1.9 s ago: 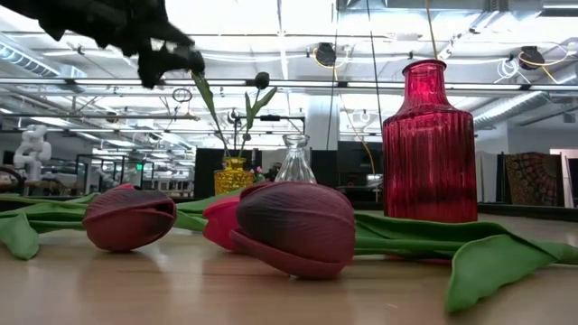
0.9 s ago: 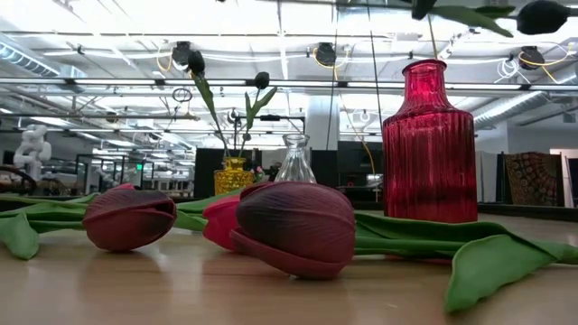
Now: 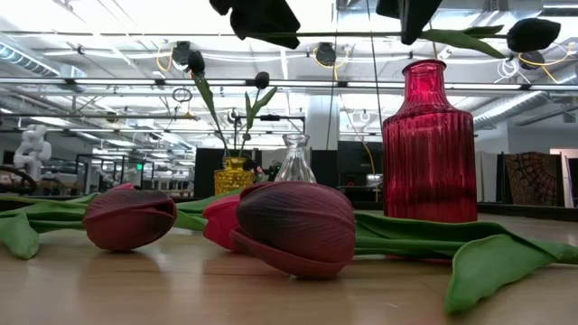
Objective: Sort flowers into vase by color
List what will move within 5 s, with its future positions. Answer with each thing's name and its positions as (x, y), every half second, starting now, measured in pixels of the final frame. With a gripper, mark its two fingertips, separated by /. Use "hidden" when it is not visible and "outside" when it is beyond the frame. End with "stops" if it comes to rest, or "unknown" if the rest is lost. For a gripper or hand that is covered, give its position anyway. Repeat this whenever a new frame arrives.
dark purple tulip: (429, 38) (412, 40) (394, 41) (384, 42) hidden hidden hidden hidden hidden hidden (302, 14)
robot's left gripper: (295, 45)/(293, 30) (291, 43)/(291, 40) (284, 49)/(284, 48) (241, 31)/(241, 31) outside outside outside outside outside outside outside
robot's right gripper: (408, 45)/(408, 45) (398, 46)/(398, 46) (390, 43)/(388, 46) outside/(392, 12) outside outside outside outside outside outside outside

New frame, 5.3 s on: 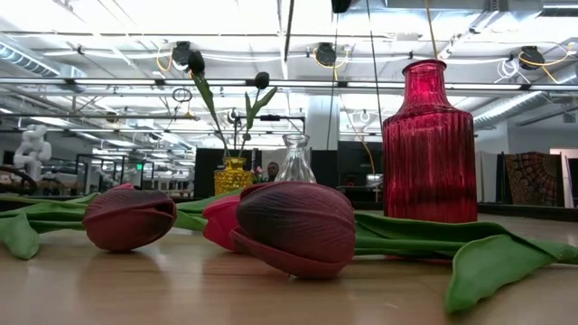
dark purple tulip: (289, 25) (283, 27) (282, 29) (282, 29) (269, 32) (256, 34) (251, 40) (249, 51) (252, 61) (256, 70) (257, 74)
robot's left gripper: outside outside outside outside outside outside outside (254, 38)/(255, 38) (259, 63)/(260, 63) (261, 68)/(262, 69) (263, 73)/(263, 73)

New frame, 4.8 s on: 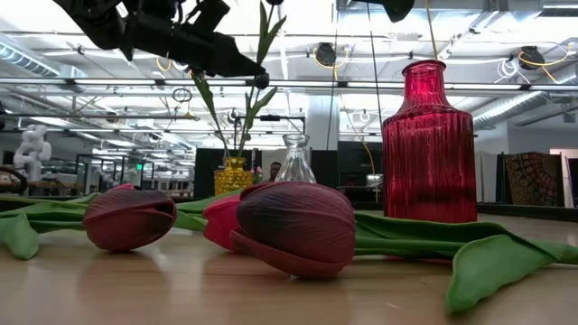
dark purple tulip: (257, 72) (257, 77) (257, 79) (258, 87) (259, 95) (260, 100) (263, 101) (265, 103) (261, 107) (257, 106) (253, 105)
robot's left gripper: (263, 71)/(264, 71) (262, 75)/(262, 75) (261, 78)/(261, 78) (258, 87)/(259, 87) (247, 110)/(250, 112) (247, 104)/(251, 106) (255, 110)/(260, 114) (258, 113)/(259, 114) (253, 121)/(253, 121) (244, 112)/(247, 114) (231, 113)/(234, 115)

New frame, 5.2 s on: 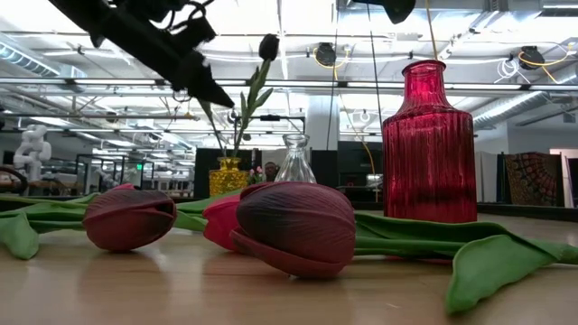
robot's left gripper: (230, 104)/(232, 106) (222, 77)/(221, 74) (215, 87)/(213, 85) (227, 67)/(227, 68) (208, 94)/(206, 95) (167, 121)/(164, 116) (159, 131)/(154, 127) (160, 132)/(154, 128) (160, 131)/(155, 127) (162, 129)/(158, 125) (144, 142)/(140, 136)
robot's right gripper: outside outside/(359, 9) (356, 59)/(355, 62) (353, 79)/(357, 82) (347, 140)/(351, 141) (337, 167)/(342, 166) (315, 160)/(319, 162) (301, 180)/(304, 181) (299, 176)/(301, 179) (304, 181)/(305, 185) (330, 183)/(334, 182)

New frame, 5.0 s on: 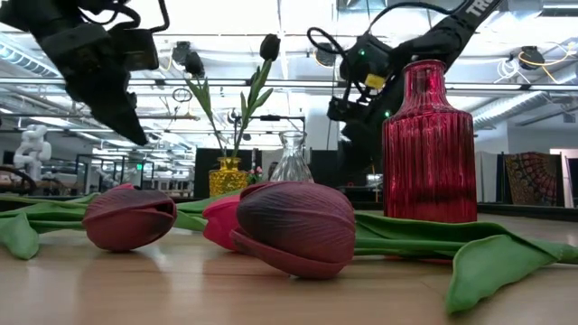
pink tulip: hidden hidden hidden (343, 110) (334, 88) (323, 61) (312, 34) (309, 32) (307, 33) (297, 42) (285, 51)
robot's left gripper: (144, 142)/(140, 136) (132, 123)/(128, 114) (144, 120)/(139, 108) (155, 67)/(145, 47) (214, 0)/outside outside outside outside outside outside outside
robot's right gripper: (330, 183)/(334, 182) (340, 211)/(344, 208) (349, 216)/(350, 216) (367, 145)/(367, 145) outside outside outside outside outside outside outside

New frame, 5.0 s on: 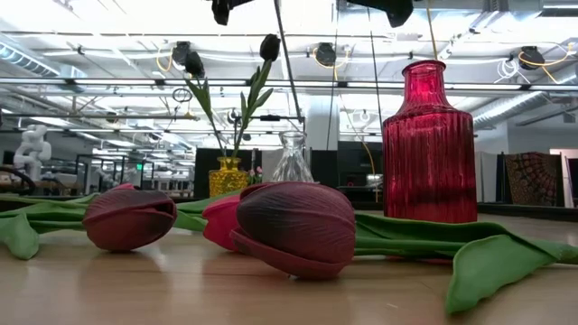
pink tulip: (285, 51) (283, 63) (289, 69) (288, 75) (278, 86) (272, 86) stops
robot's left gripper: outside (284, 6)/(285, 5) (299, 43)/(299, 42) (297, 72)/(298, 71) (287, 88)/(292, 84) (258, 103)/(262, 100) (211, 88)/(209, 78) (141, 102)/(132, 89) (128, 149)/(111, 152) (85, 168)/(84, 175) (87, 204)/(89, 212)

